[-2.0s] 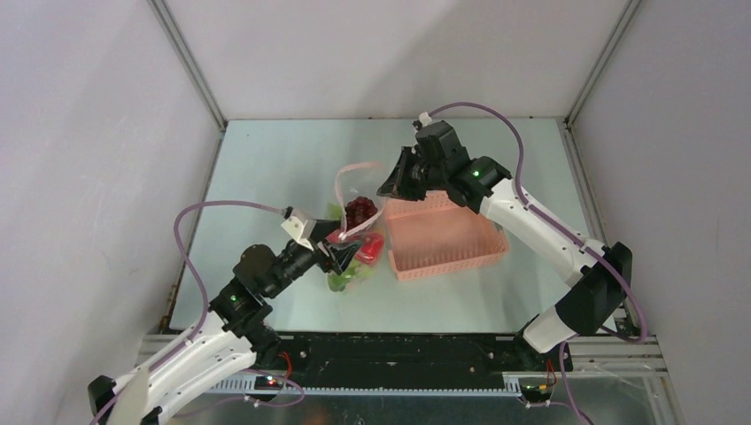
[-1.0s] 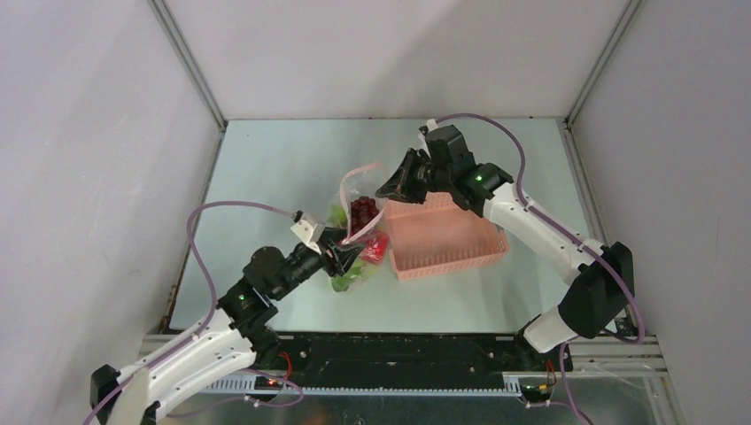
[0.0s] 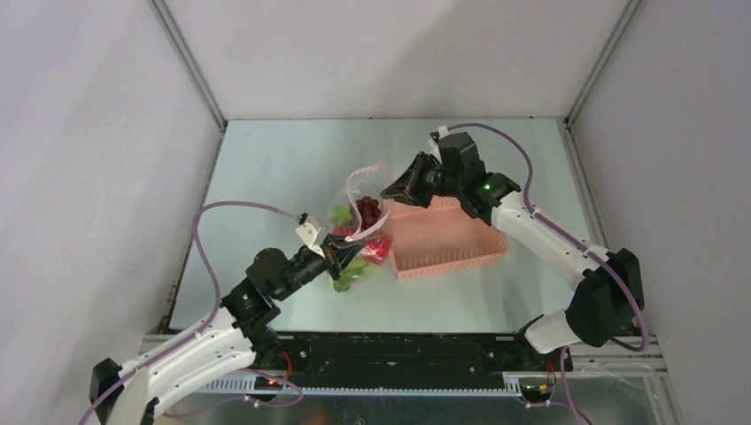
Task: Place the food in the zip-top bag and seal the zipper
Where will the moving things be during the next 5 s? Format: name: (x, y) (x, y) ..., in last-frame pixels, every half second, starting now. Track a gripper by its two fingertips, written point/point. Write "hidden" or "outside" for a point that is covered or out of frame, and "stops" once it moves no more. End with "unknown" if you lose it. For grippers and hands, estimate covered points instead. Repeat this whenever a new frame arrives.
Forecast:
clear zip-top bag: (360, 229) (359, 246) (357, 267) (357, 277) stops
purple grape bunch: (367, 214) (372, 230) (377, 250) (381, 261) (383, 265) stops
red bell pepper: (375, 248) (371, 262) (365, 280) stops
green and white cauliflower: (351, 274) (344, 285) (335, 299) (331, 305) stops
left gripper: (360, 241)/(365, 244) (361, 244)/(364, 248) (361, 248)/(362, 252) (360, 253)/(360, 257) (358, 257)/(358, 262) (357, 257)/(357, 262) (357, 257)/(357, 262) (357, 257)/(357, 262) (359, 257)/(359, 262) (363, 252)/(365, 264) (354, 237)/(364, 281)
right gripper: (380, 193)/(383, 196) (373, 206)/(378, 216) (362, 224)/(371, 242) (355, 239)/(363, 253) (351, 250)/(356, 256) (351, 251)/(356, 257) (354, 249)/(361, 258) (362, 244)/(372, 262) (367, 240)/(378, 264) (363, 244)/(373, 261) (367, 250)/(371, 254)

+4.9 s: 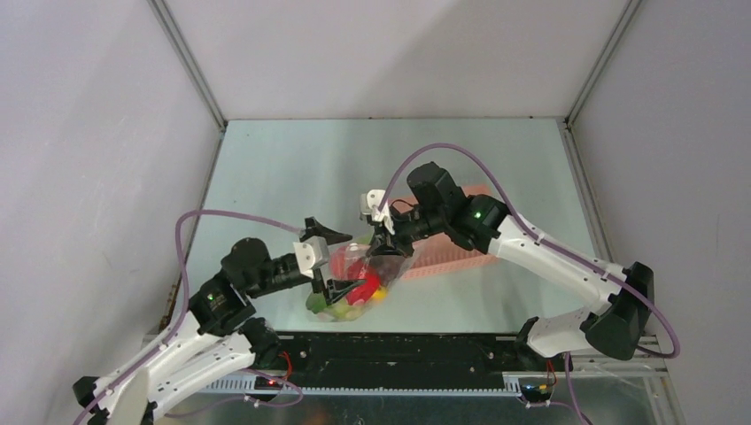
clear zip-top bag: (358, 278) (361, 274) (365, 273) (370, 275) (375, 276) (375, 275) (374, 276) (371, 277) stops
left gripper: (353, 237)/(363, 282) (357, 237)/(373, 273) (359, 240)/(374, 265) (368, 247)/(375, 259) (375, 253)/(377, 258) (374, 255)/(376, 259) (374, 254)/(375, 258) (370, 253)/(371, 258) (365, 252)/(367, 257) (362, 251)/(363, 256) (368, 239)/(380, 268)
right gripper: (367, 250)/(372, 255) (364, 247)/(368, 251) (364, 244)/(369, 249) (365, 241)/(370, 249) (363, 235)/(367, 250) (357, 233)/(359, 252) (353, 237)/(359, 248) (354, 240)/(359, 247) (354, 242)/(359, 247) (360, 242)/(363, 247) (363, 246)/(367, 251)

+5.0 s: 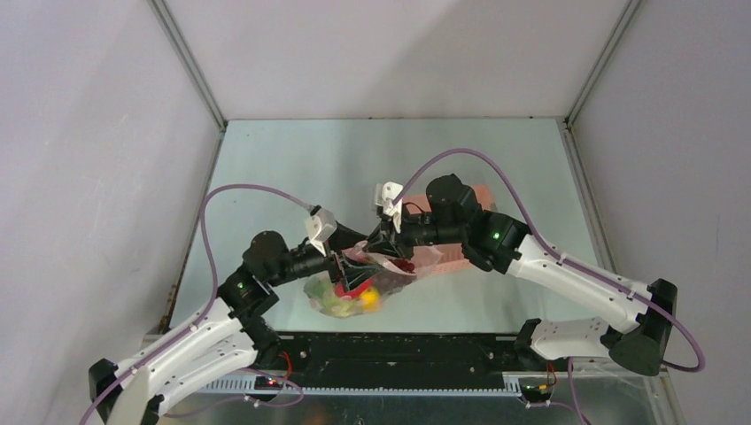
clear zip-top bag: (365, 277) (368, 276) (370, 276) (370, 276) (370, 274) (368, 270) (365, 266) (362, 261) (361, 259) stops
purple grape bunch: (395, 275) (397, 274) (398, 274) (398, 275) (396, 272) (393, 270) (390, 267) (386, 265) (385, 264) (385, 263) (382, 258)
red bell pepper: (353, 281) (354, 281) (354, 281) (355, 282) (355, 278) (352, 274) (347, 268) (343, 262) (342, 260) stops
yellow toy vegetable: (368, 298) (368, 298) (370, 298) (371, 299) (371, 297) (369, 294) (365, 292) (361, 289) stops
left gripper: (368, 237)/(381, 269) (368, 243)/(379, 264) (373, 255)/(377, 259) (371, 254)/(373, 258) (368, 247)/(370, 251) (360, 239)/(361, 243) (349, 232)/(350, 235) (337, 224)/(339, 228) (333, 221)/(335, 225) (331, 219)/(333, 223) (325, 216)/(328, 220)
right gripper: (364, 247)/(367, 251) (364, 248)/(367, 252) (364, 248)/(367, 252) (364, 247)/(367, 251) (369, 242)/(372, 247) (376, 240)/(380, 244) (385, 239)/(389, 243) (394, 237)/(398, 241) (407, 240)/(410, 244) (422, 243)/(426, 247) (436, 244)/(442, 247)

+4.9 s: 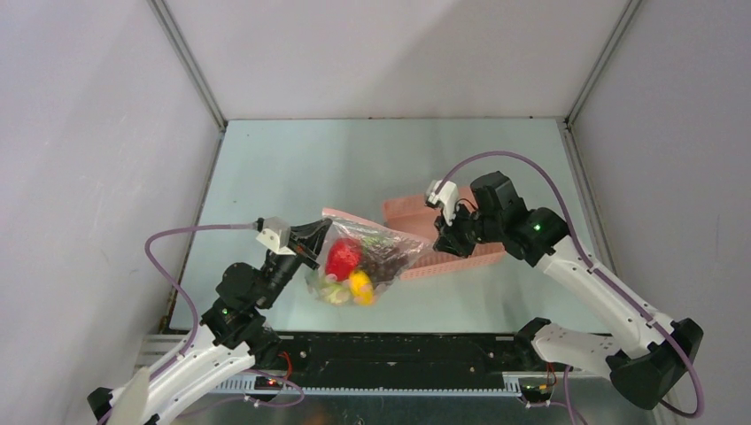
clear zip-top bag: (361, 257) (344, 239) (317, 223) (298, 228) (292, 232) stops
purple grape bunch: (385, 263) (369, 234) (335, 207) (333, 229) (327, 232) stops
red bell pepper: (343, 258) (328, 244) (306, 224) (272, 226) (260, 234) stops
yellow toy vegetable: (360, 288) (356, 266) (342, 226) (306, 210) (301, 214) stops
green and white cauliflower: (330, 288) (327, 279) (329, 256) (310, 230) (302, 238) stops
left gripper: (330, 218)/(332, 222) (302, 205)/(306, 208) (269, 201)/(274, 204) (245, 204)/(241, 214) (217, 176)/(183, 216) (200, 166)/(235, 170) (207, 165)/(248, 170) (220, 158)/(260, 169) (226, 155)/(267, 169) stops
right gripper: (433, 245)/(437, 249) (450, 238)/(468, 235) (482, 222)/(504, 228) (500, 220)/(521, 230) (508, 224)/(528, 235) (515, 226)/(535, 240) (518, 230)/(538, 244) (518, 235)/(539, 249) stops

